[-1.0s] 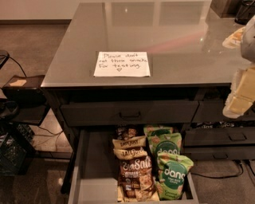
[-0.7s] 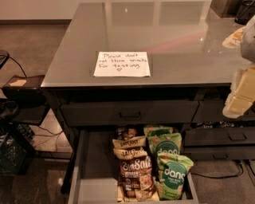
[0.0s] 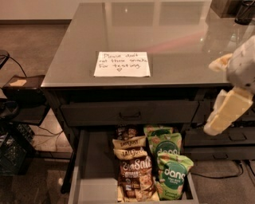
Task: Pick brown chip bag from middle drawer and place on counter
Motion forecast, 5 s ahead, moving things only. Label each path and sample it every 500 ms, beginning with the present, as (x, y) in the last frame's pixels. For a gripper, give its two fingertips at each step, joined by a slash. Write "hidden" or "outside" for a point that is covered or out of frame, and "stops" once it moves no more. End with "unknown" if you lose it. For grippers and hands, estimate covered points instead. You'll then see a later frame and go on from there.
robot gripper with yellow fingers: (210, 67)/(208, 131) (189, 90)/(183, 151) (168, 112)/(161, 171) (166, 114)/(160, 172) (157, 121)/(153, 174) (148, 128)/(146, 177) (145, 134)/(145, 181) (142, 140)/(143, 185) (140, 142)/(142, 186) (139, 145)/(141, 182) (140, 153)/(140, 171)

